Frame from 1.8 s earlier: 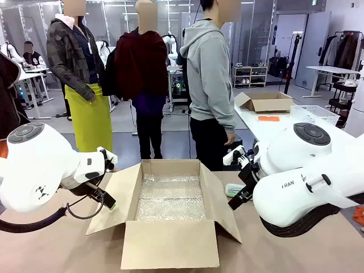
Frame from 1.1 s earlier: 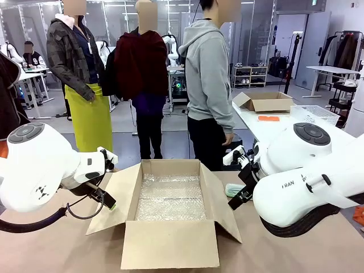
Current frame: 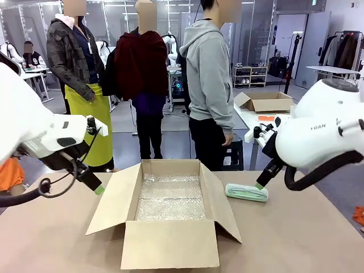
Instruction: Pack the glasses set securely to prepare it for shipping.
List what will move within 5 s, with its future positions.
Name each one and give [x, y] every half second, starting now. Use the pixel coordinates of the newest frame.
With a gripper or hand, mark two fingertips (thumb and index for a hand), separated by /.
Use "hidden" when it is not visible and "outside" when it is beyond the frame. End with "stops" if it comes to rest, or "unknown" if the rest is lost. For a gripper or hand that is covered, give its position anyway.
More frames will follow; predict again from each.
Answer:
green glasses case: [247, 192] [247, 192] [247, 192] [247, 192] [247, 192] [247, 192] [247, 192] [247, 192] [242, 181] [237, 166] [231, 152]
pink glasses case: [268, 118] hidden hidden hidden hidden hidden hidden [259, 96] hidden hidden hidden
hand on the left: [230, 142]/[222, 145] [230, 142]/[222, 146] [229, 143]/[221, 147] [228, 145]/[220, 149] [227, 148]/[218, 152] [232, 148]/[226, 153] [266, 116]/[269, 120] outside outside outside outside
robot's left gripper: [101, 191]/[84, 176] [91, 199]/[78, 178] stops
robot's right gripper: [273, 173]/[259, 187] [265, 165]/[259, 181] [257, 164]/[256, 179] [254, 169]/[254, 183] [251, 174]/[252, 187] [245, 182]/[247, 194] [246, 189]/[248, 201] [246, 194]/[246, 202] [246, 191]/[246, 199] [252, 165]/[253, 173] [236, 152]/[238, 160]

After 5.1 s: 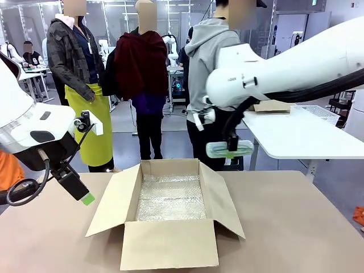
green glasses case: [230, 149] [194, 156] [177, 168] [173, 181] [173, 187] stops
pink glasses case: hidden hidden hidden [250, 93] [254, 92] [255, 94] hidden hidden hidden [278, 189] [278, 189]
hand on the left: outside outside outside [249, 89]/[252, 93] [253, 89]/[258, 93] [253, 91]/[257, 94] outside outside [268, 180]/[269, 189] [279, 174]/[280, 183] outside
hand on the right: outside outside outside [247, 88]/[250, 90] [250, 88]/[253, 90] [249, 89]/[252, 91] outside outside outside [248, 117]/[245, 121] outside
robot's right gripper: [228, 149]/[231, 158] [190, 152]/[192, 161] [174, 169]/[175, 178] [173, 181]/[173, 189] [172, 179]/[173, 191] [171, 175]/[171, 187] [172, 176]/[172, 188] [172, 176]/[172, 188] [172, 173]/[172, 185] [186, 156]/[184, 168] [218, 163]/[212, 176]

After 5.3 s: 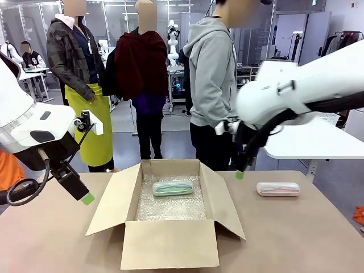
clear bubble wrap sheet: [272, 131] [272, 131] [272, 131] [266, 130] [260, 129] [255, 128] [255, 126] [259, 126] [259, 126] [260, 126] [264, 126]
hand on the left: outside [234, 138]/[230, 144] [258, 128]/[256, 135] [257, 127]/[255, 134] [257, 126]/[253, 133] [256, 124]/[251, 130] outside outside outside [275, 124]/[276, 130] [273, 122]/[274, 127]
hand on the right: outside [248, 106]/[244, 110] [250, 105]/[247, 109] [252, 104]/[250, 108] [254, 103]/[252, 107] [254, 102]/[253, 106] outside outside outside [266, 97]/[262, 106] [253, 97]/[251, 104]
robot's right gripper: [252, 168]/[241, 179] [298, 192]/[278, 197] [311, 197]/[288, 199] [312, 198]/[288, 200] [303, 184]/[281, 185] [299, 177]/[279, 181] [285, 172]/[281, 183] [280, 175]/[284, 189] [277, 183]/[281, 196] [276, 188]/[279, 197] [278, 185]/[280, 194]

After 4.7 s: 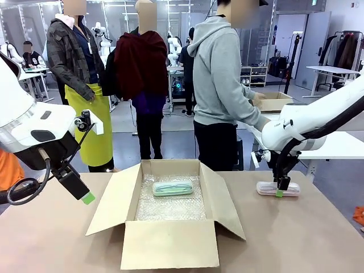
pink glasses case: [278, 189] [280, 180] [275, 163] [243, 156] [206, 160] [188, 173] [177, 188] [176, 200] [177, 205] stops
open cardboard box: [267, 102] [259, 103] hidden [263, 93] [278, 111] [281, 117] stops
clear bubble wrap sheet: [262, 126] [265, 126] [269, 123] [275, 116] [285, 121] hidden hidden [283, 63] hidden hidden hidden
hand on the left: [275, 124]/[276, 130] [272, 120]/[273, 126] outside [283, 104]/[285, 106] [275, 105]/[275, 108] outside outside [286, 39]/[292, 41] outside outside outside
hand on the right: [266, 97]/[262, 106] [245, 97]/[244, 102] outside outside outside outside outside outside outside outside outside
robot's right gripper: [277, 189]/[279, 196] [279, 178]/[282, 187] [276, 161]/[278, 169] [241, 153]/[241, 161] [203, 158]/[201, 166] [186, 173]/[182, 180] [179, 186]/[175, 194] [178, 197]/[173, 207] [181, 193]/[175, 205] stops

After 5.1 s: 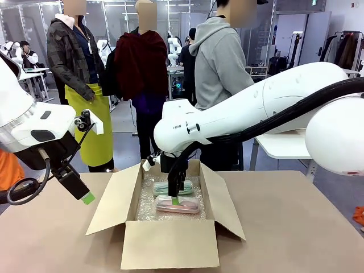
open cardboard box: [280, 119] [280, 119] [279, 117] [275, 116] stops
hand on the left: outside outside outside outside [274, 107]/[276, 112] [273, 109]/[276, 114] [272, 112]/[274, 117] stops
robot's left gripper: [90, 200]/[77, 180] [91, 200]/[77, 180] [93, 173]/[77, 169] [92, 161]/[80, 168] [98, 161]/[88, 169] [97, 162]/[85, 170] [88, 155]/[79, 169] [91, 165]/[85, 182] [102, 173]/[97, 191] [107, 179]/[102, 197] [113, 182]/[111, 198]
robot's right gripper: [181, 191]/[175, 203] [181, 190]/[175, 202] [201, 164]/[191, 174] [247, 165]/[233, 174] [274, 171]/[257, 179] stops

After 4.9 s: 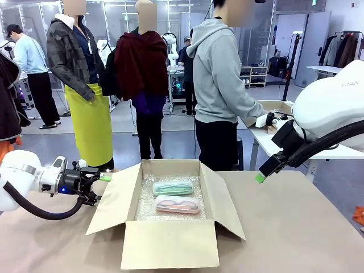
green glasses case: [173, 188] [173, 188] [173, 188] [173, 188] [171, 188] [144, 185] [116, 183] [101, 183] [97, 184] stops
pink glasses case: [177, 205] [177, 205] [177, 205] [177, 205] [176, 204] [148, 201] [118, 199] [101, 199] [97, 200] stops
open cardboard box: [169, 209] [169, 209] [169, 209] [169, 209] [166, 209] [132, 205] [99, 202] [82, 203] [78, 204] stops
open cardboard box: [272, 116] [272, 116] [272, 116] [272, 116] [272, 116] [271, 116] [267, 117] [268, 113] [263, 102] [237, 121] [203, 152]
clear bubble wrap sheet: [171, 198] [171, 198] [171, 198] [171, 198] [169, 197] [142, 194] [112, 192] [96, 193] [91, 194] stops
hand on the left: [271, 114]/[273, 119] [271, 114]/[273, 119] [271, 114]/[273, 119] [271, 115]/[273, 120] [273, 119]/[274, 127] [267, 118]/[267, 126] [260, 117]/[257, 125] [255, 115]/[247, 119] [245, 103]/[236, 107] [210, 111]/[207, 118] [173, 123]/[168, 126]
hand on the right: outside outside outside outside outside [253, 101]/[255, 104] [253, 103]/[257, 105] [260, 100]/[264, 100] [264, 90]/[269, 90] [250, 111]/[255, 113] [223, 129]/[230, 131]
robot's left gripper: [112, 182]/[109, 199] [111, 181]/[111, 191] [110, 184]/[110, 185] [111, 184]/[111, 185] [111, 184]/[111, 185] [82, 179]/[82, 179] [47, 175]/[47, 175] [26, 176]/[26, 177] [24, 173]/[24, 182] [22, 167]/[20, 180] [12, 161]/[7, 180]

